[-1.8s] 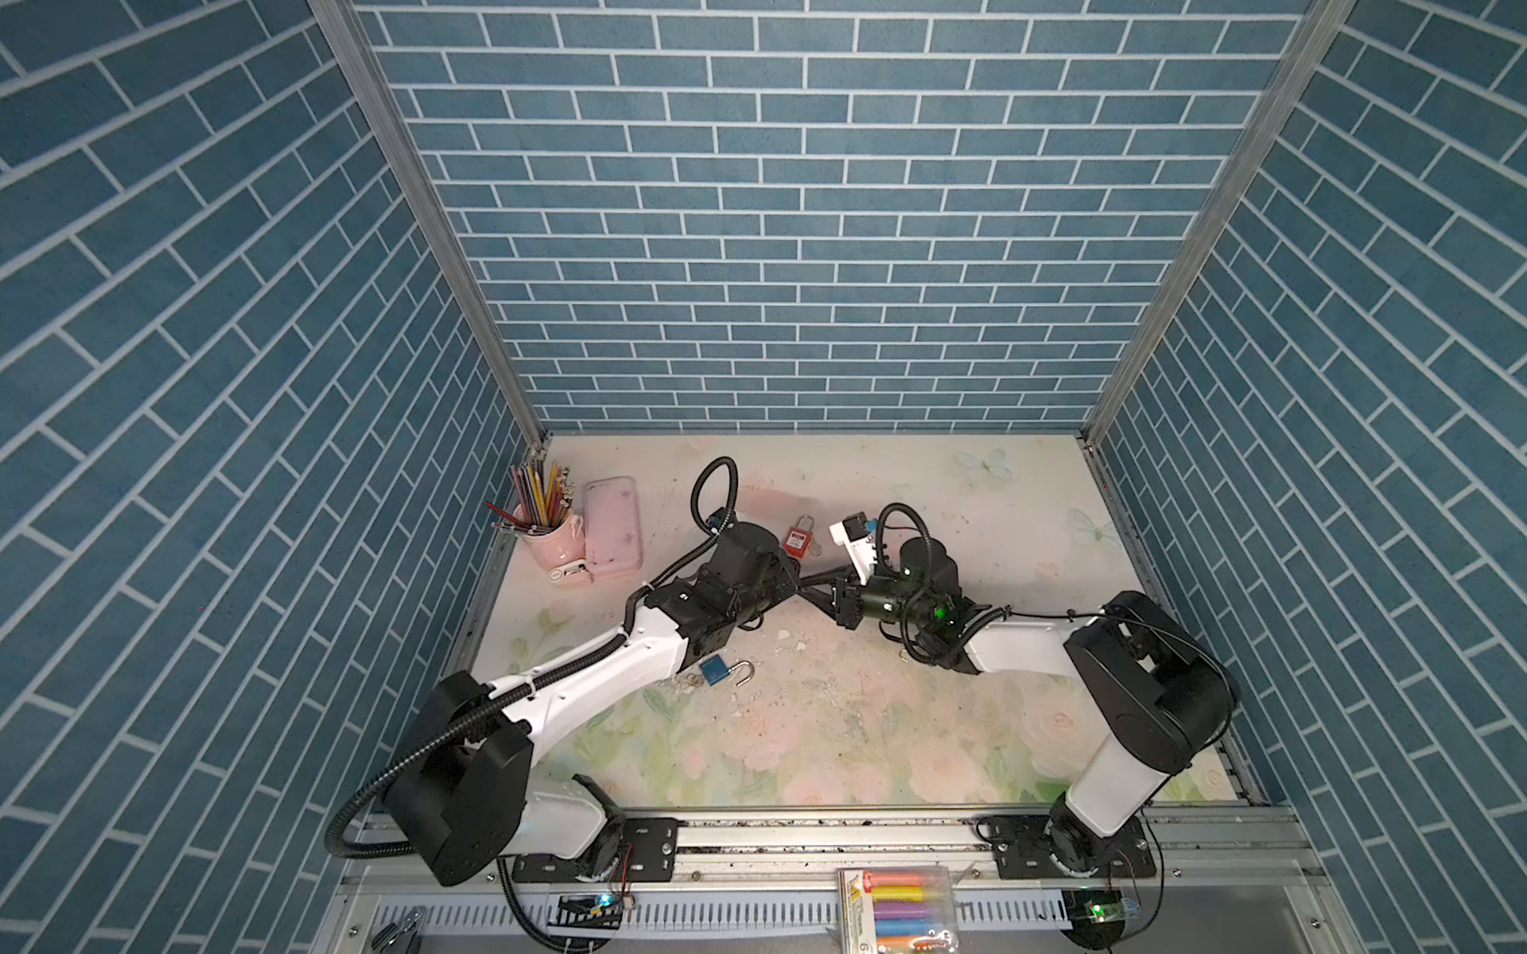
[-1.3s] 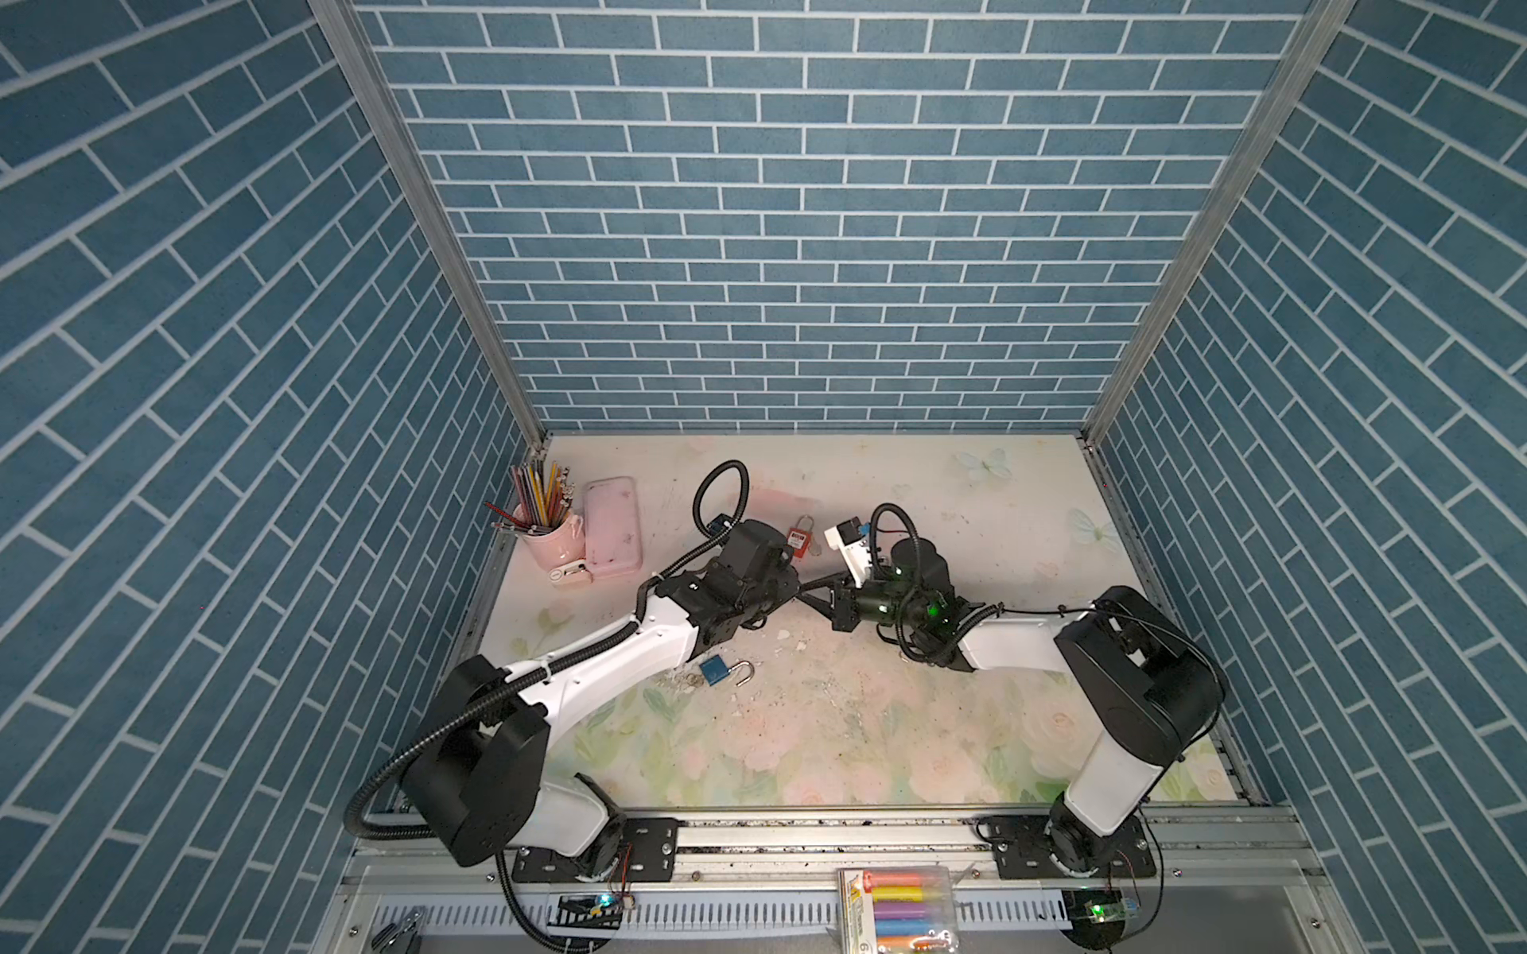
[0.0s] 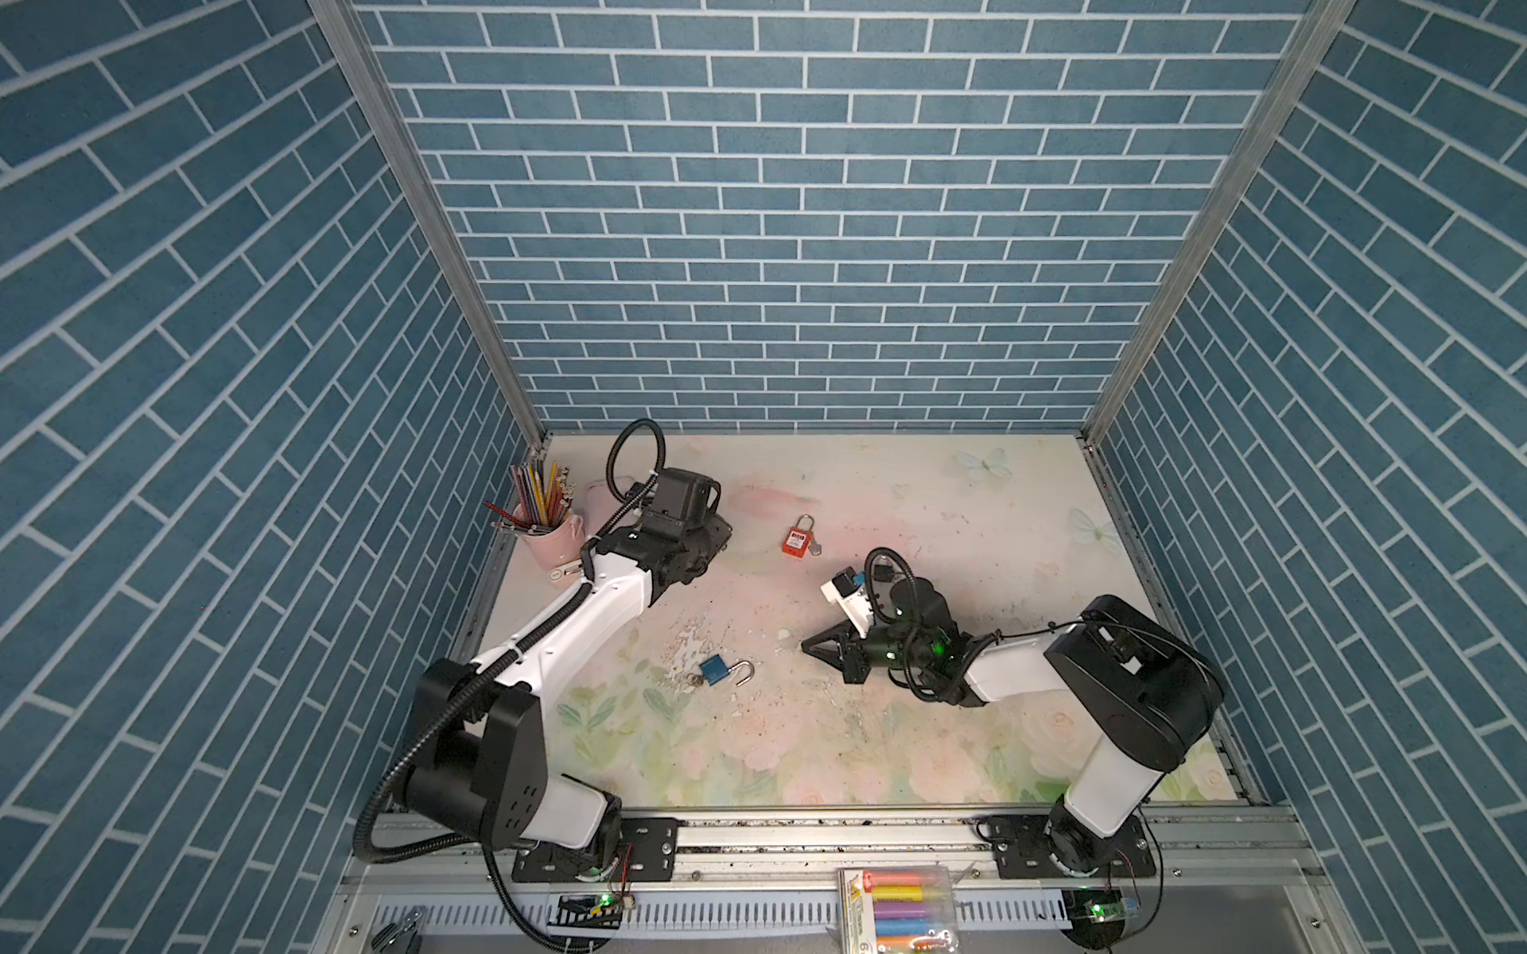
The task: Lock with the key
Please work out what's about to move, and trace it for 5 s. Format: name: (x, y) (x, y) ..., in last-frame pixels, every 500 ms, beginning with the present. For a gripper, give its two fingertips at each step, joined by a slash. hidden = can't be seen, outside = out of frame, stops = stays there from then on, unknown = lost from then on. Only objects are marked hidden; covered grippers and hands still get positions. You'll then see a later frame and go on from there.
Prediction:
small silver key: hidden (744, 587) (762, 589) (780, 591) (785, 591) (785, 591) (785, 589) (785, 589) (788, 595) (803, 594) (837, 589)
robot's left gripper: (706, 543)/(719, 527) (732, 585)/(743, 568) (771, 600)/(778, 581) (775, 594)/(781, 575) (776, 594)/(782, 575) (776, 593)/(783, 574) (775, 593)/(782, 575) (775, 594)/(781, 576) (773, 601)/(781, 583) (733, 576)/(739, 557) (738, 568)/(751, 553)
robot's right gripper: (803, 646)/(804, 645) (794, 593)/(803, 581) (788, 591)/(795, 584) (784, 595)/(790, 589) (784, 594)/(790, 589) (786, 589)/(793, 585) (782, 588)/(784, 587) (783, 588)/(784, 588) (784, 598)/(785, 597) (804, 616)/(805, 616) (844, 590)/(845, 589)

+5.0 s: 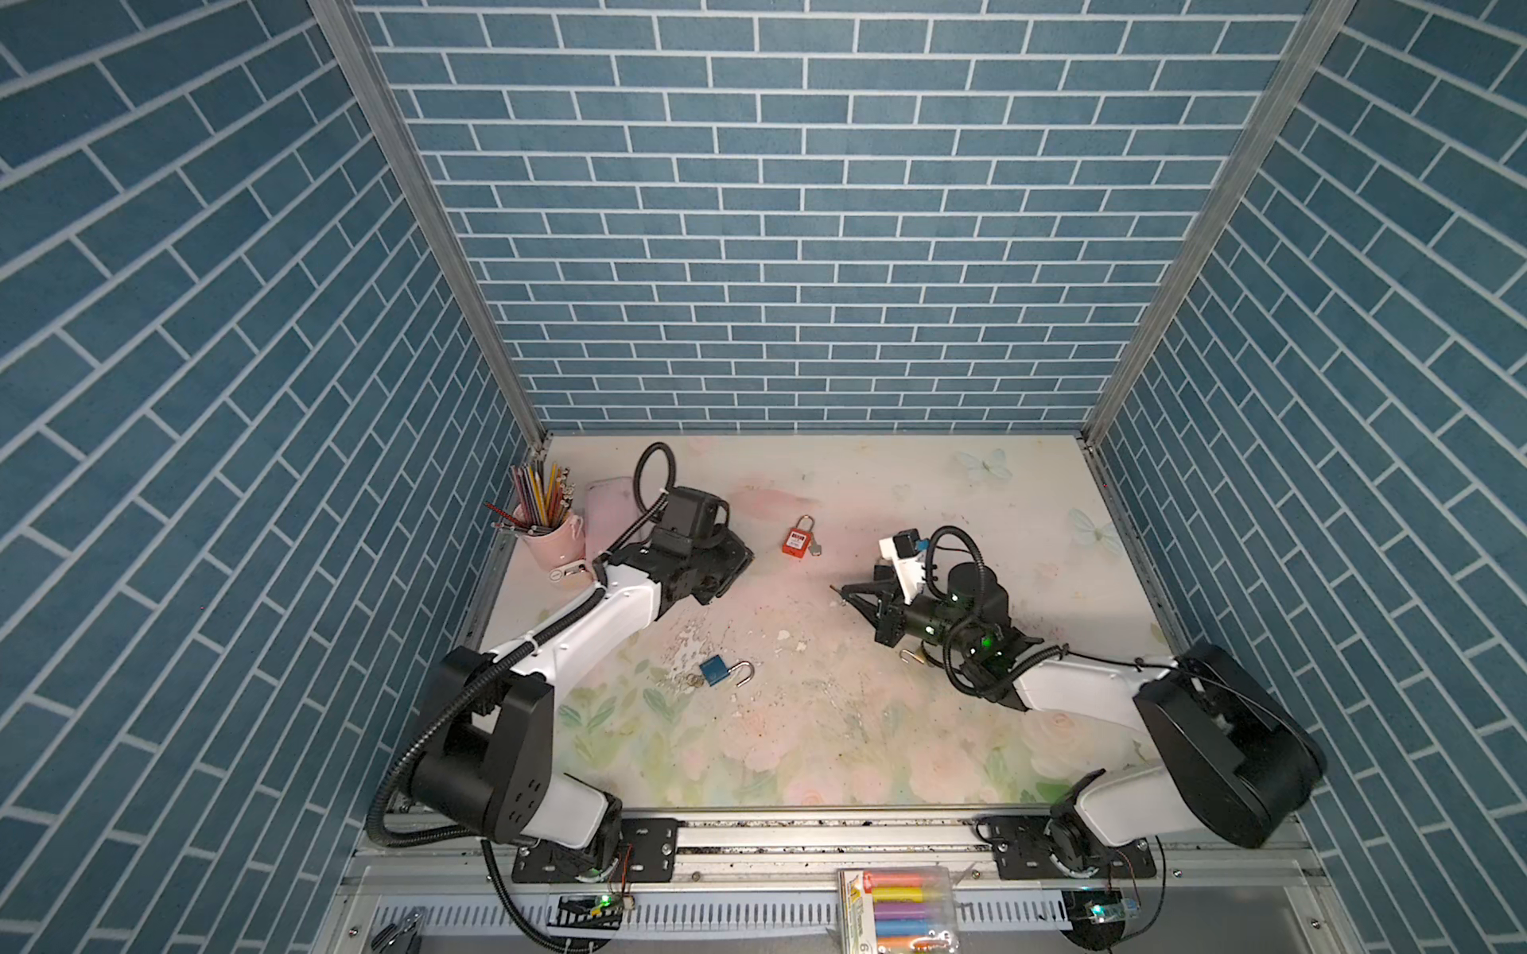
small silver key: (837, 589) (868, 608) (898, 626) (906, 632) (897, 653) (884, 666) (875, 670) (873, 678) stops
robot's left gripper: (738, 568)/(751, 553) (840, 661)/(861, 660) (842, 675)/(863, 675) (839, 677)/(875, 677) (808, 598)/(849, 592) (714, 568)/(762, 556) (705, 566)/(754, 555) (694, 561)/(744, 548) (678, 604)/(730, 590) (680, 670)/(733, 669) (675, 676)/(727, 683)
robot's right gripper: (844, 590)/(845, 589) (897, 614)/(898, 614) (907, 629)/(908, 629) (907, 631)/(908, 631) (905, 649)/(905, 649) (885, 668)/(886, 668) (876, 668)/(877, 668) (873, 667)/(887, 668) (867, 608)/(897, 593) (849, 640)/(872, 615) (850, 639)/(873, 613)

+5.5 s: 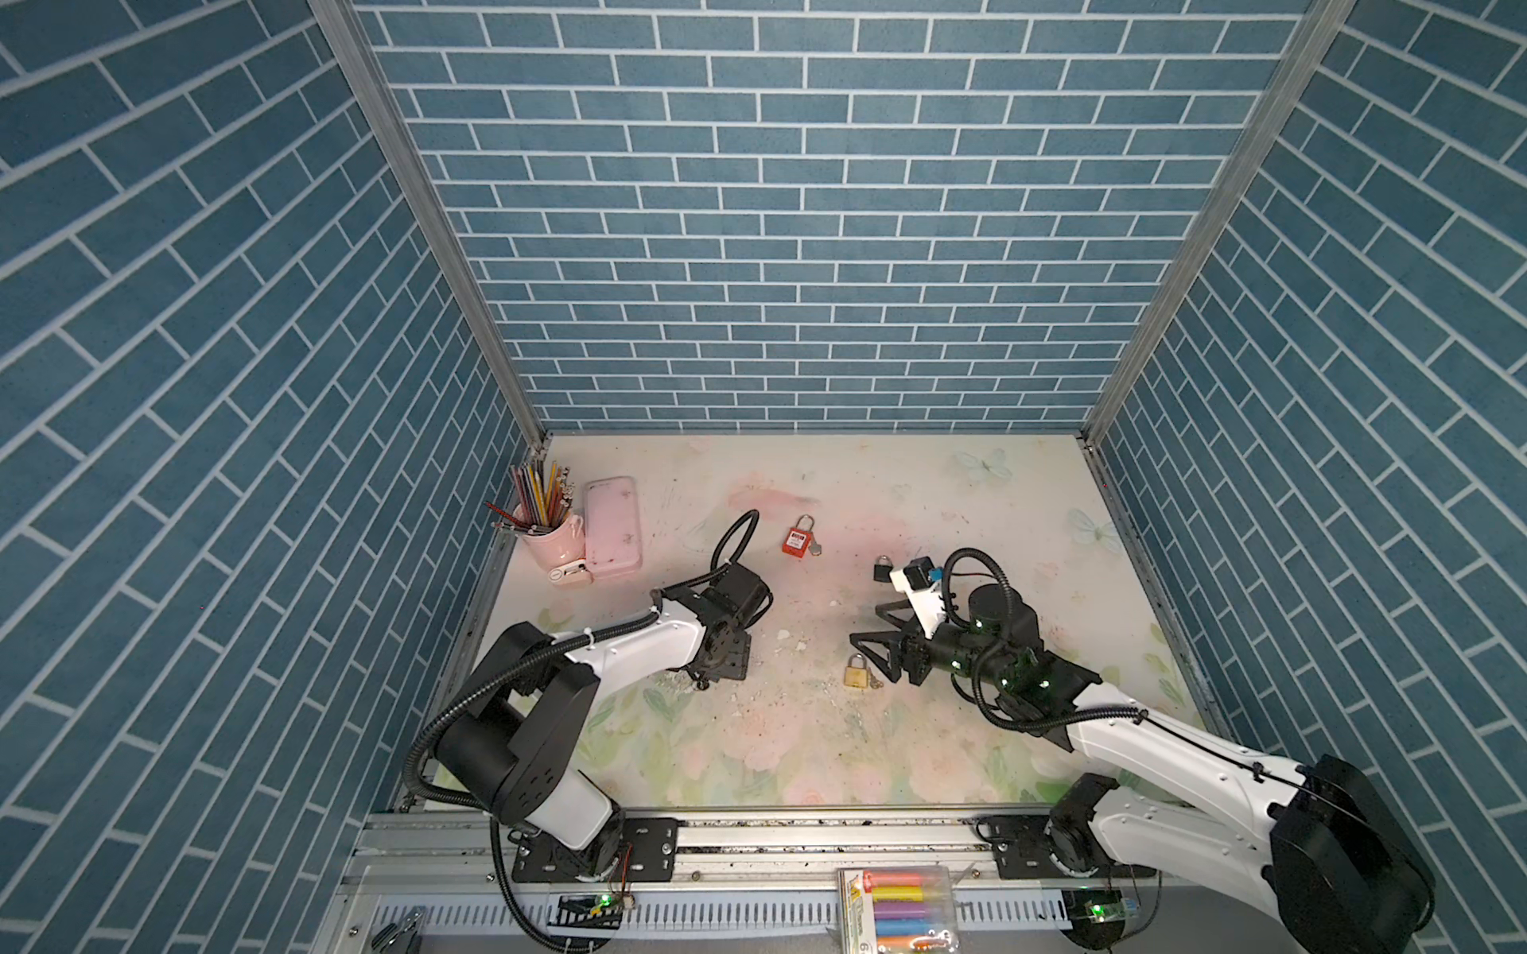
blue padlock: hidden hidden hidden hidden (771, 634) (838, 601) (849, 612) stops
robot's left gripper: (687, 656)/(731, 662) (704, 669)/(728, 669) (702, 672)/(733, 671) (706, 674)/(729, 673) (753, 645)/(774, 649) (827, 588)/(840, 609) (849, 599)/(854, 624) (852, 605)/(857, 631) (850, 605)/(856, 630) stops
robot's right gripper: (851, 638)/(875, 612) (853, 635)/(878, 609) (853, 634)/(878, 608) (854, 632)/(879, 606) (879, 605)/(906, 589) (900, 596)/(922, 580) (875, 633)/(891, 617) (881, 616)/(898, 604) (889, 593)/(911, 585) (876, 599)/(893, 599) (867, 604)/(875, 605)

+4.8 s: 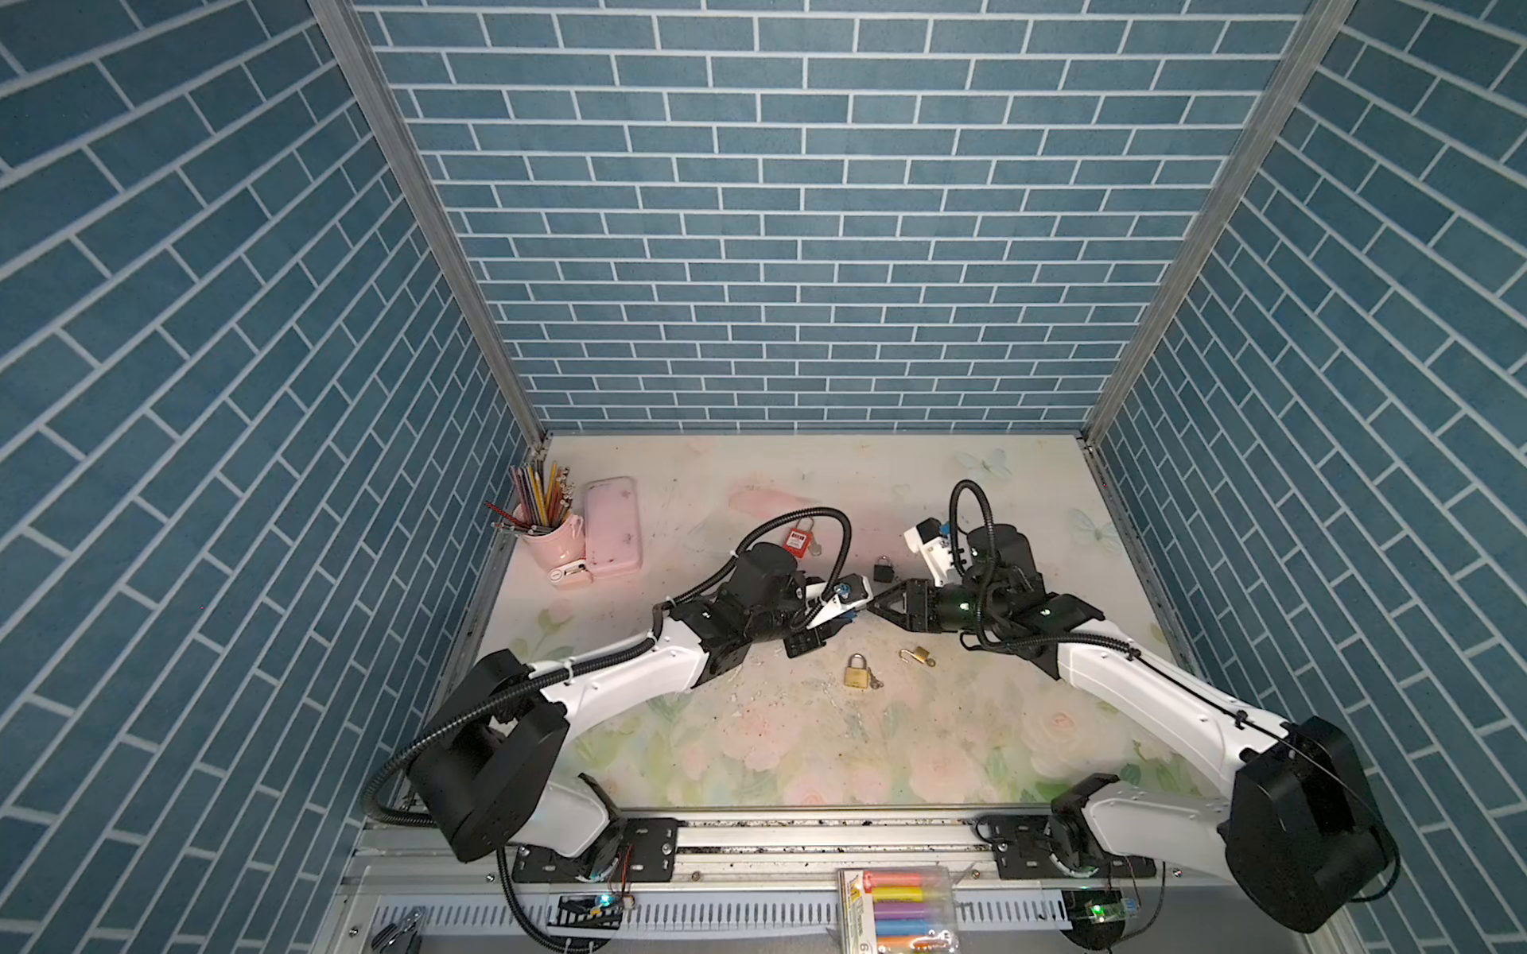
robot's left gripper: (842, 596)/(849, 621) (844, 598)/(851, 623) (844, 598)/(851, 622) (841, 595)/(849, 619) (842, 597)/(851, 619) (842, 589)/(852, 611) (838, 582)/(849, 603) (844, 567)/(858, 588) (785, 555)/(806, 556) (767, 587)/(783, 572) (763, 592)/(778, 576)
robot's right gripper: (868, 604)/(879, 606) (869, 602)/(873, 603) (867, 602)/(869, 602) (862, 602)/(863, 602) (858, 604)/(860, 604) (854, 597)/(855, 597) (846, 594)/(848, 594) (863, 572)/(874, 570) (889, 593)/(903, 579) (830, 614)/(842, 602) (793, 602)/(801, 595)

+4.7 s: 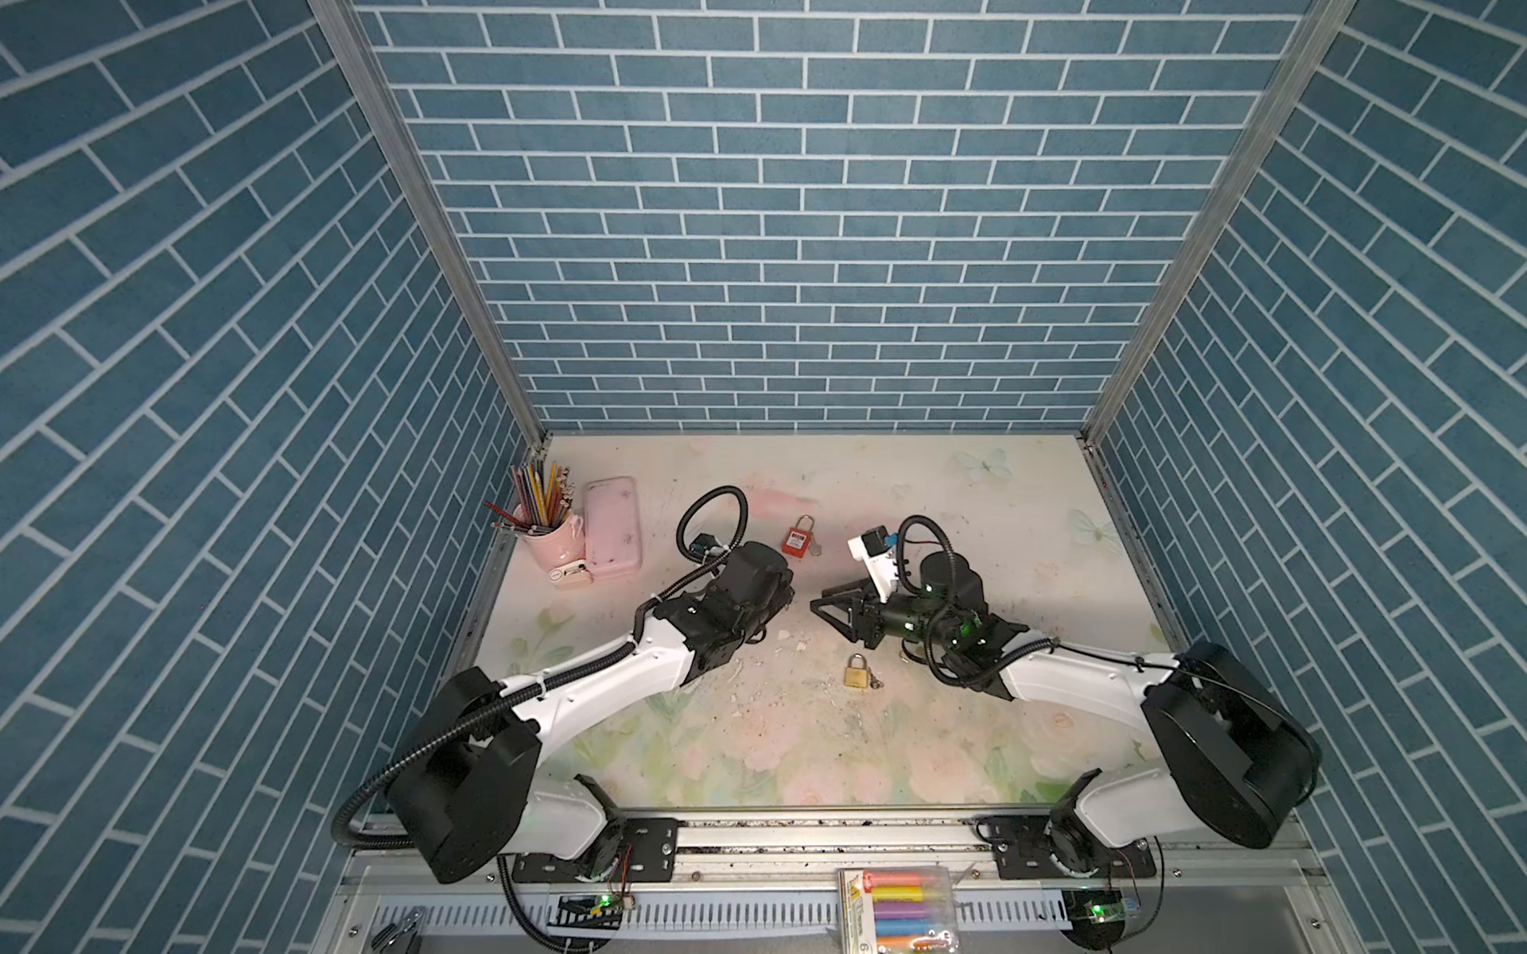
small silver key: hidden hidden hidden hidden hidden (778, 618) (812, 608) (815, 607) (817, 604) (810, 596) (780, 586)
robot's left gripper: (766, 590)/(781, 574) (761, 594)/(776, 578) (759, 596)/(774, 580) (761, 594)/(775, 578) (759, 598)/(773, 580) (721, 575)/(732, 556) (724, 581)/(745, 571) (727, 617)/(749, 613) (722, 617)/(744, 615) (713, 610)/(749, 606) (652, 539)/(709, 536)
robot's right gripper: (811, 604)/(822, 595) (785, 602)/(792, 596) (780, 601)/(784, 598) (777, 600)/(779, 598) (776, 601)/(777, 601) (783, 624)/(784, 623) (820, 611)/(821, 611) (824, 612)/(825, 611) (823, 610)/(823, 610) (819, 606)/(820, 606) (780, 590)/(781, 590)

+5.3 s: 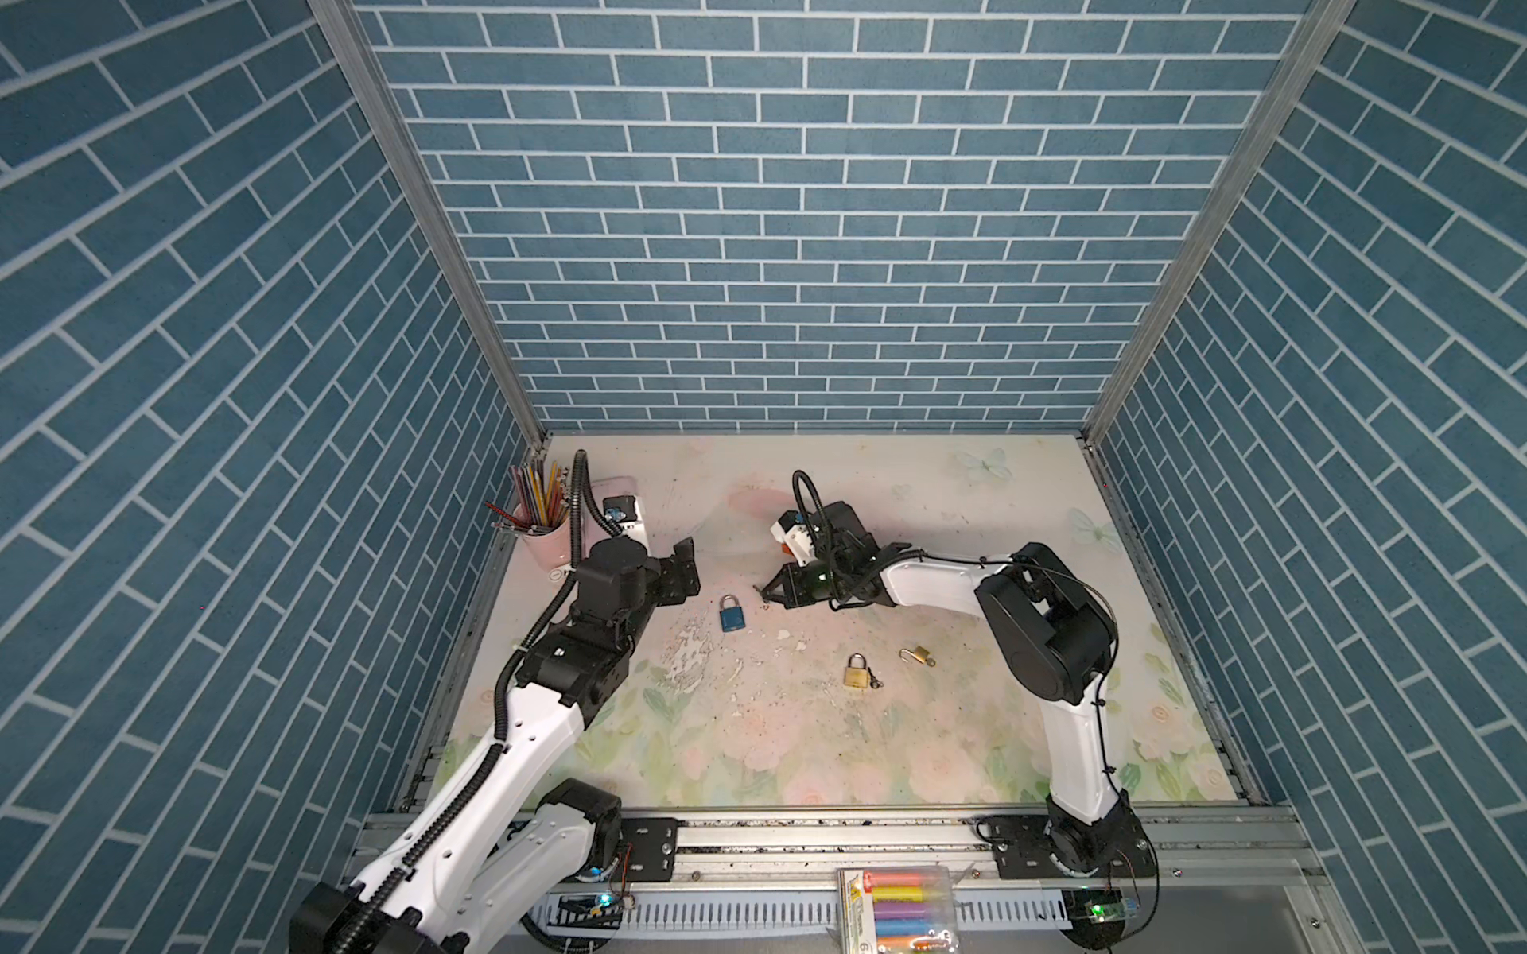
robot's left gripper: (635, 548)/(691, 542) (638, 556)/(693, 551) (639, 559)/(694, 553) (629, 558)/(684, 550) (698, 597)/(749, 586) (749, 652)/(800, 645) (747, 653)/(798, 647) (747, 656)/(799, 650) (747, 655)/(799, 650) (745, 652)/(796, 647) (773, 642)/(827, 639)
robot's right gripper: (764, 593)/(764, 593) (754, 607)/(755, 606) (745, 607)/(751, 606) (757, 583)/(780, 575) (874, 583)/(906, 579) (916, 645)/(948, 642) (908, 646)/(933, 642) (909, 651)/(933, 647) (918, 661)/(936, 659) (907, 667)/(921, 667) (919, 614)/(952, 616)

